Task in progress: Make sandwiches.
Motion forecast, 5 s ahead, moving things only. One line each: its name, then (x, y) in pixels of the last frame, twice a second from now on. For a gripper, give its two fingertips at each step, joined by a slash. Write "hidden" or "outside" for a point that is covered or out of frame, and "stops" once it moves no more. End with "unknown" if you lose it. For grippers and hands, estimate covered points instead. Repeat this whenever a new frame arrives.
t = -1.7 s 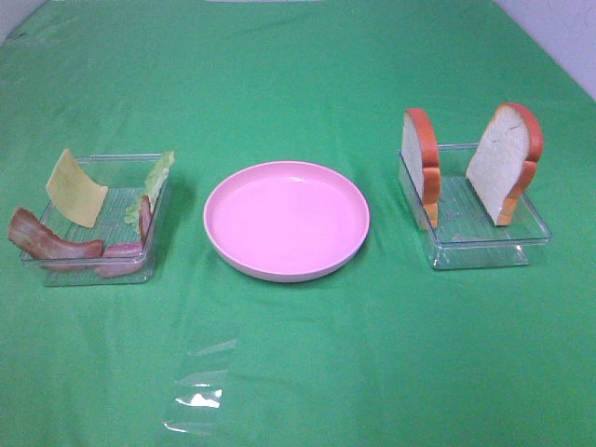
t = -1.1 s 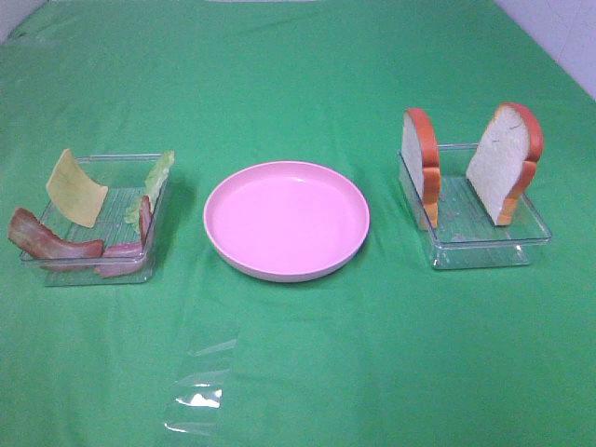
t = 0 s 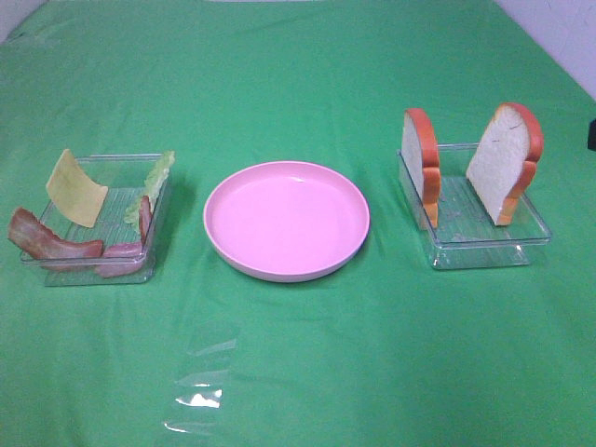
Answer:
white bread slice: (421, 168) (421, 168) (421, 168) (421, 168) (421, 168) (424, 169) (435, 158) (426, 143) (342, 144) (257, 146) (250, 183)
right gripper: (590, 149)/(594, 154) (546, 109)/(594, 113) (484, 109)/(545, 112) (420, 113)/(490, 114) (375, 126)/(446, 124) (396, 155)/(440, 146) (425, 143)/(454, 132) (420, 125)/(450, 114) (338, 127)/(368, 115) (255, 128)/(286, 116) (246, 166)/(278, 154)

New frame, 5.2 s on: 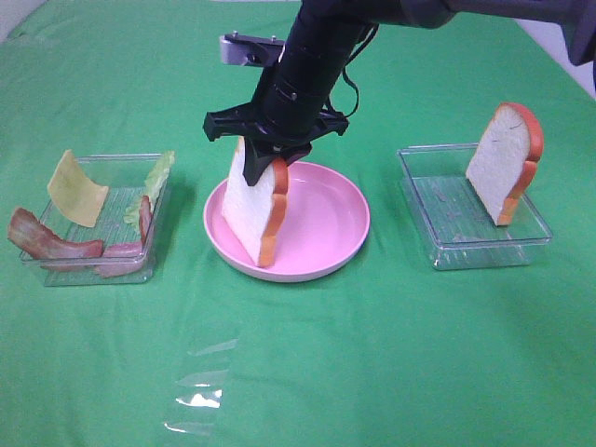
white bread slice: (255, 202) (269, 207) (292, 215) stops
right gripper: (250, 184)/(281, 172) (258, 188)/(299, 173) (277, 180)/(346, 148) (304, 108)/(384, 73) (395, 116)/(485, 85) (494, 184)/(580, 153) (567, 261)/(594, 230) outside outside outside outside

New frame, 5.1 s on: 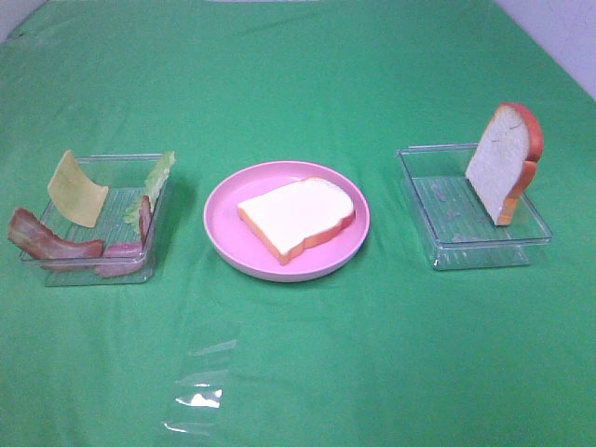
left gripper: outside outside outside outside outside outside outside outside (0, 132)/(6, 132) (18, 132)/(101, 132) (64, 129)/(165, 130)

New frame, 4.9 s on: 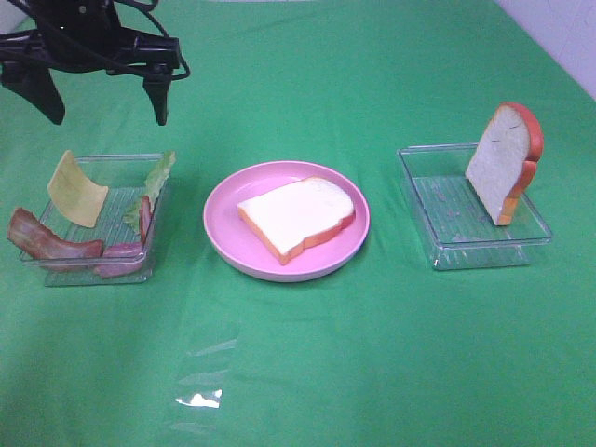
green lettuce leaf: (151, 188) (151, 188) (151, 188) (151, 188) (150, 186) (152, 181) (188, 138) (227, 101) (300, 148) (343, 193) (312, 199)
left gripper: (58, 124)/(162, 125) (82, 145)/(173, 146) (106, 166)/(184, 167) (127, 181)/(189, 183) (138, 174)/(173, 175) (150, 164)/(160, 165) (183, 118)/(191, 119) (218, 78)/(225, 79) (291, 124)/(298, 125) (336, 170)/(343, 170) (298, 180)/(305, 180)

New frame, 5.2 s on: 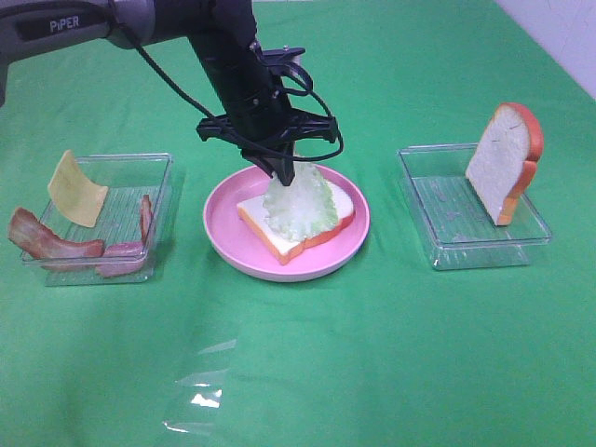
left gripper: (283, 184)/(290, 184) (247, 178)/(319, 183) (194, 140)/(277, 145) (141, 102)/(235, 107) (81, 98)/(186, 101) (45, 177)/(157, 172) (72, 207)/(176, 192) (87, 221)/(183, 208) (101, 235)/(189, 224) (127, 227)/(151, 225) (138, 223)/(146, 223)

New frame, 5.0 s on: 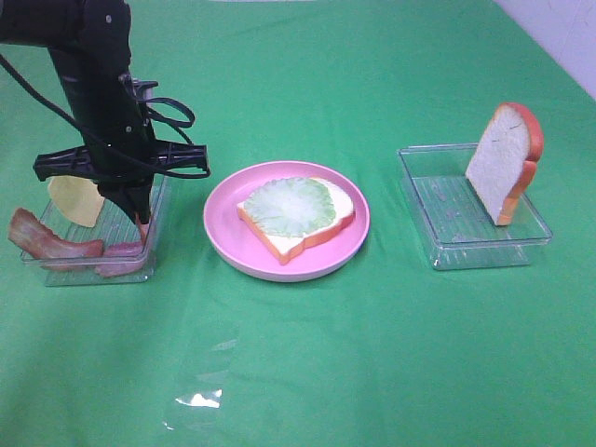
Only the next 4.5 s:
bacon strip: (130, 245) (130, 227) (179, 187) (253, 138) (328, 156) (339, 209) (311, 215) (296, 209) (289, 212) (289, 212)
left gripper: (138, 223)/(146, 223) (130, 206)/(139, 206) (174, 164)/(183, 164) (244, 111)/(252, 109) (319, 128)/(326, 124) (321, 194)/(329, 191) (277, 200)/(285, 197) (259, 195)/(267, 193) (223, 183)/(297, 187) (168, 104)/(253, 122)

